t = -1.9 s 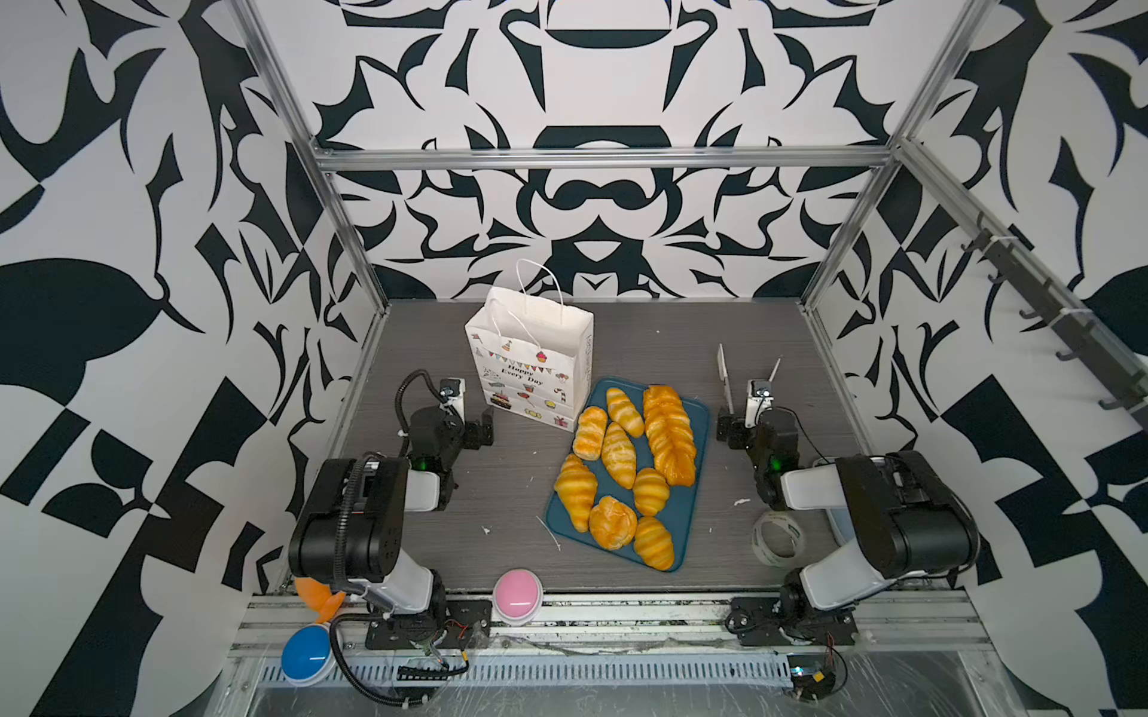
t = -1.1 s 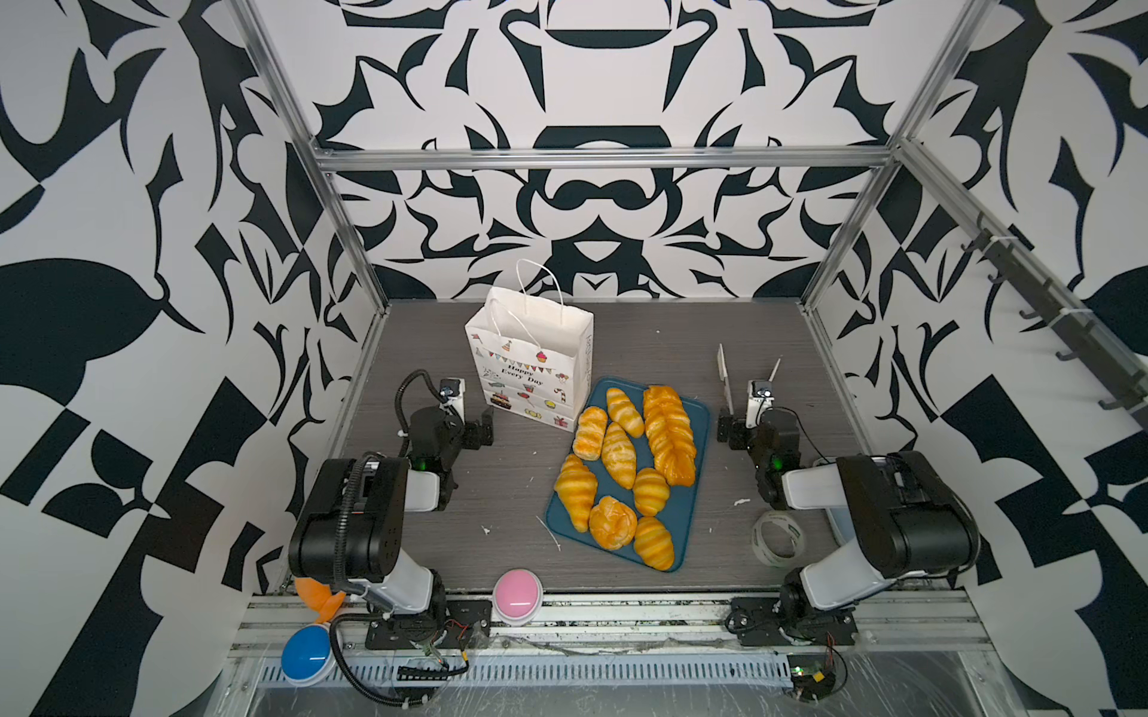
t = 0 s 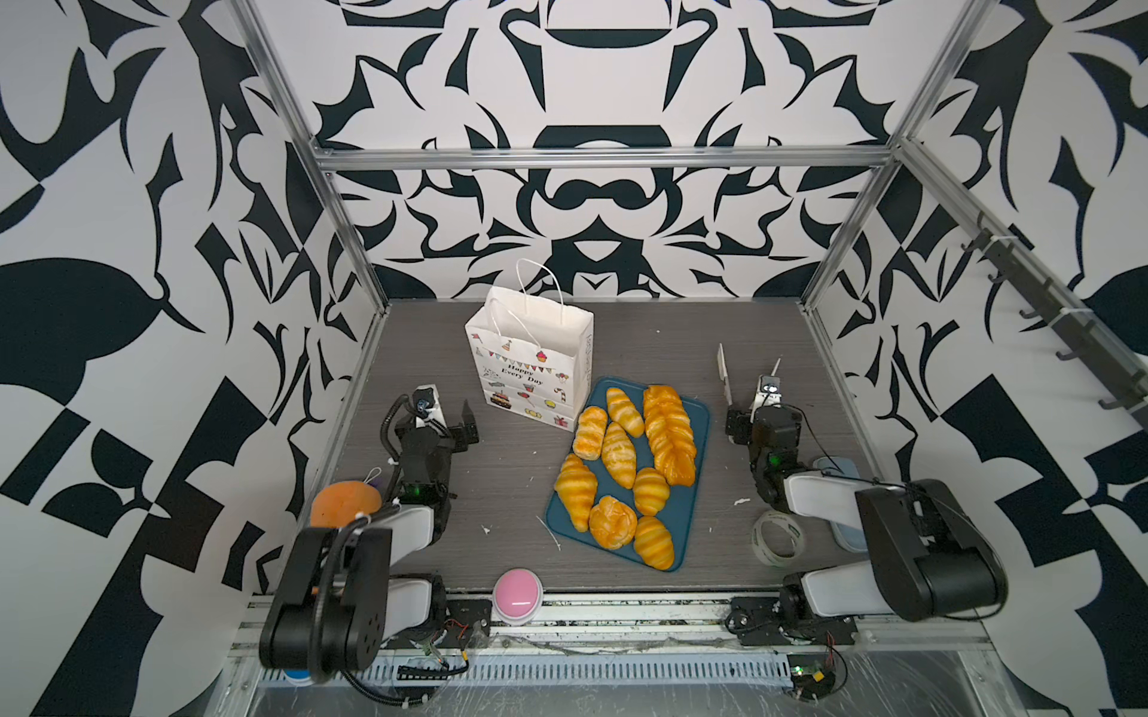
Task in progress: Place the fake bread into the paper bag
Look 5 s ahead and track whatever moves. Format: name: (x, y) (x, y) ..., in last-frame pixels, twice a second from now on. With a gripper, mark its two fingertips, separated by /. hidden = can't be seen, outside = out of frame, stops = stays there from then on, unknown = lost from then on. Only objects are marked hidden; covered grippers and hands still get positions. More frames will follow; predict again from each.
robot's left gripper: (418, 408)/(465, 402) (411, 360)/(454, 339) (469, 332)/(502, 316) (512, 323)/(532, 314) (515, 326)/(519, 324) (506, 324)/(509, 323) (496, 338)/(500, 337) stops
robot's right gripper: (739, 404)/(782, 409) (770, 351)/(816, 371) (741, 392)/(785, 405) (736, 407)/(779, 420) (733, 410)/(776, 424) (727, 418)/(769, 432) (725, 415)/(767, 430) (721, 408)/(761, 421) (723, 411)/(758, 423) stops

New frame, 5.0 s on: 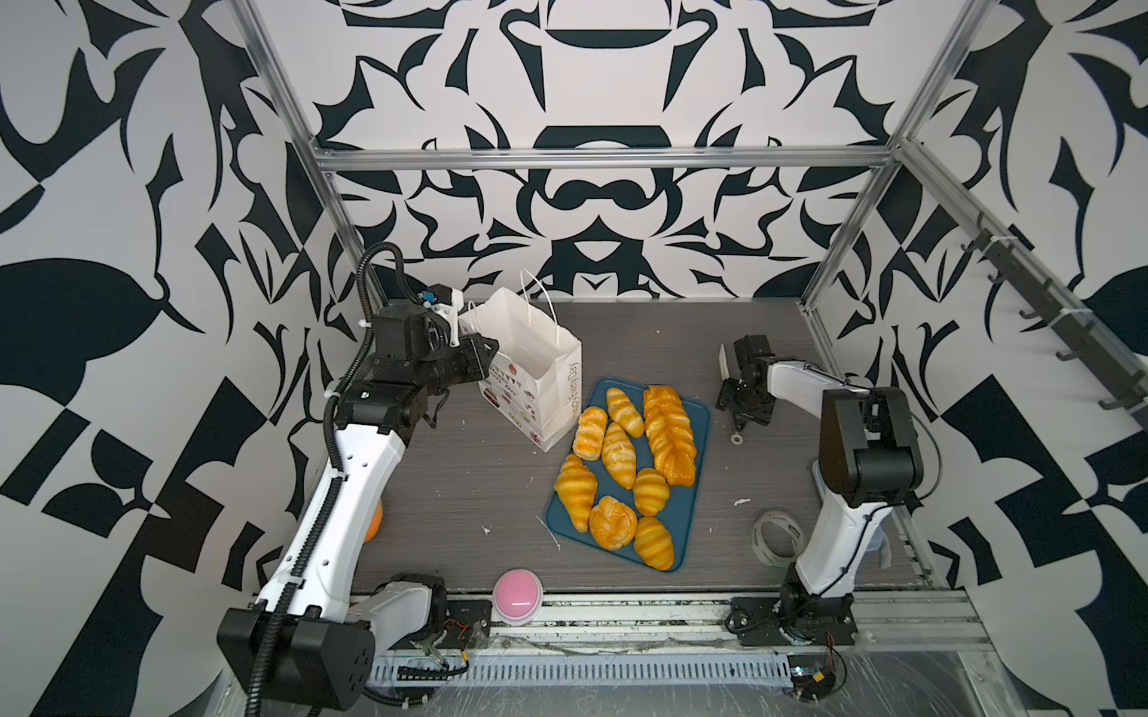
tongs with white slotted tips: (741, 389) (745, 389) (751, 387) (748, 385) (727, 403) (717, 433) (711, 439) (708, 440) (707, 441) (709, 440) (718, 419)
long braided bread loaf: (669, 434) (669, 434) (669, 434) (669, 434) (669, 434) (669, 434) (669, 434) (669, 434) (669, 434) (671, 430) (679, 403)
robot's right gripper: (725, 407)/(752, 416) (732, 406)/(751, 412) (739, 406)/(753, 411) (739, 405)/(754, 410) (719, 427)/(735, 429) (710, 459)/(727, 463) (703, 463)/(722, 467) (699, 464)/(718, 468) (700, 464)/(715, 468) (703, 462)/(713, 465) (711, 440)/(720, 444)

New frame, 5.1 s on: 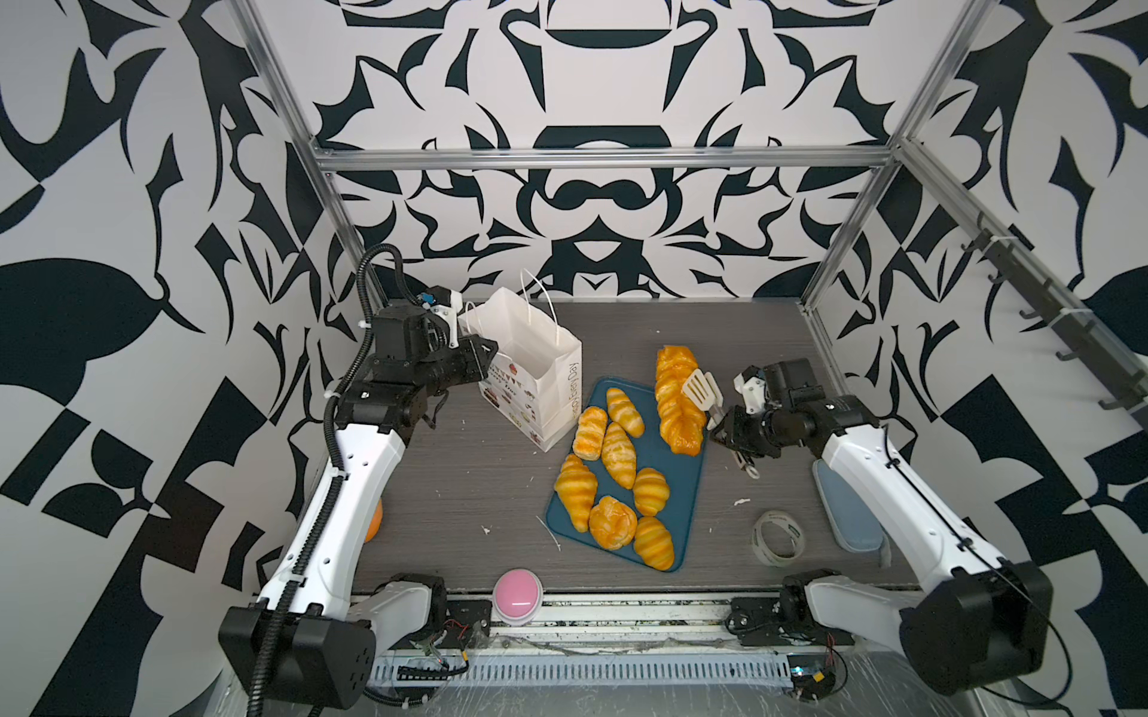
tongs with white slotted tips: (719, 416) (717, 378) (701, 330) (641, 311) (585, 303) (560, 306) (557, 309) (563, 315) (569, 319) (570, 326) (568, 333)
long braided bread loaf: (680, 400) (673, 351) (651, 292) (582, 277) (526, 279) (504, 287) (505, 296) (513, 305) (518, 310) (522, 315) (527, 342)
robot's right gripper: (711, 436)/(721, 440) (708, 401)/(717, 404) (693, 358)/(701, 359) (638, 342)/(646, 339) (585, 336)/(594, 333) (560, 336)/(568, 333) (558, 342)/(567, 338) (567, 345)/(577, 341) (571, 349)/(582, 345) (573, 355)/(584, 350) (570, 365)/(585, 358)

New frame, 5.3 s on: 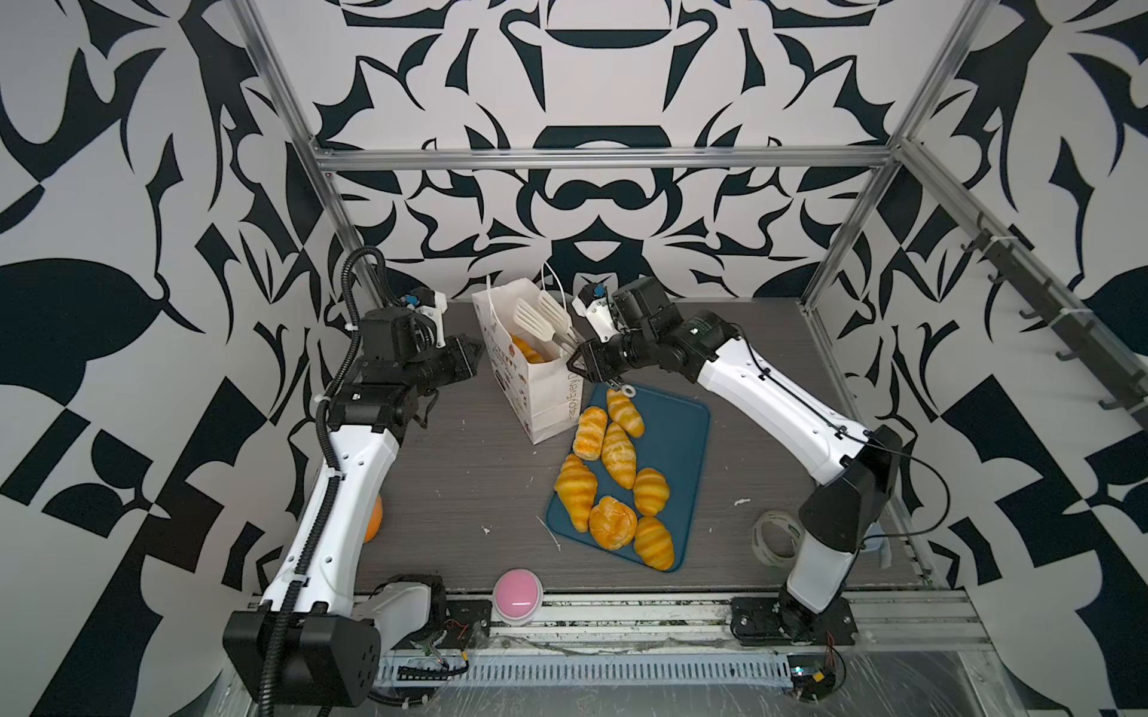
tongs with white slotted tips: (567, 337) (581, 316) (604, 327) (633, 351) (648, 374) (657, 392) (658, 412) (652, 424) stops
robot's left gripper: (479, 345)/(484, 344) (477, 346)/(487, 343) (475, 340)/(496, 334) (485, 316)/(498, 310) (494, 317)/(495, 317) (493, 325)/(494, 325) (487, 327)/(488, 326) stops
robot's right gripper: (568, 366)/(583, 360) (581, 348)/(597, 340) (605, 357)/(623, 349) (633, 384)/(651, 377) (643, 403)/(660, 398) (652, 419)/(670, 418) (656, 440)/(673, 440) (651, 447)/(670, 447) (649, 450)/(669, 450) stops

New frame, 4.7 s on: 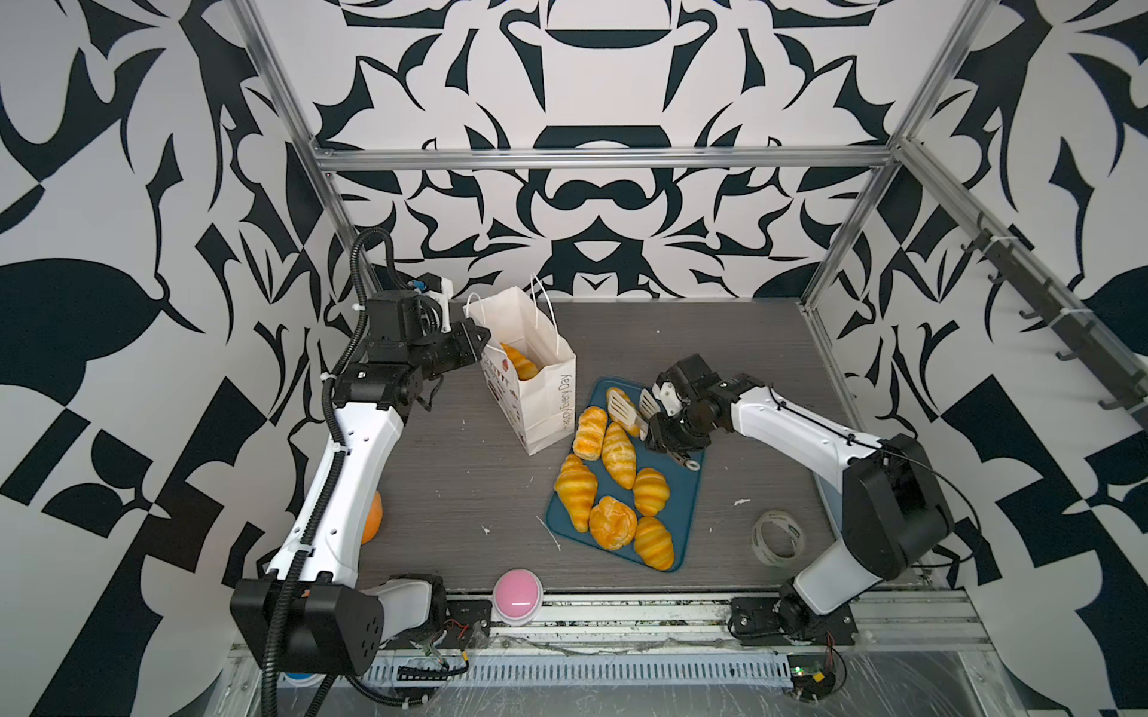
tongs with white slotted tips: (648, 425) (644, 430) (646, 428) (654, 419) (662, 401) (662, 374) (641, 360) (601, 354) (569, 342) (556, 344) (560, 348)
small striped bread roll: (624, 412) (624, 412) (626, 410) (631, 404) (633, 378) (628, 343) (599, 322) (552, 317) (527, 309) (520, 317) (523, 319)
robot's right gripper: (646, 447)/(666, 446) (644, 452)/(664, 450) (648, 452)/(665, 450) (656, 445)/(669, 443) (661, 425)/(674, 423) (662, 401)/(673, 399) (643, 391)/(653, 387) (604, 388)/(614, 382) (573, 373)/(584, 368) (562, 377)/(574, 371) (565, 382)/(579, 376)

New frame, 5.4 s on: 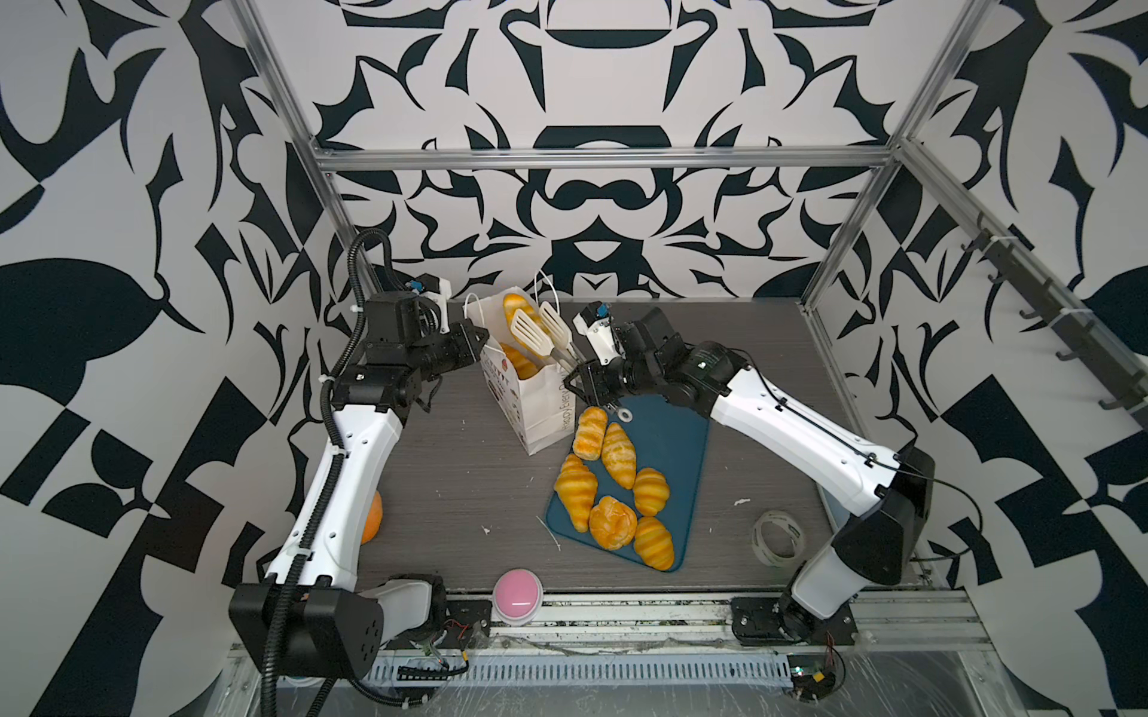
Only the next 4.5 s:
tongs with white slotted tips: (563, 351) (565, 349) (574, 342) (603, 341) (638, 358) (667, 397) (671, 443) (664, 462) (653, 465) (648, 468)
small striped bread roll: (526, 321) (528, 359) (529, 369) stops
robot's right gripper: (565, 384)/(581, 377) (563, 381)/(581, 373) (568, 380)/(585, 373) (597, 370)/(615, 361) (651, 382)/(671, 373) (670, 428)/(691, 420) (667, 473)/(689, 467) (660, 492)/(682, 488) (651, 493)/(673, 490) (646, 496)/(667, 493)

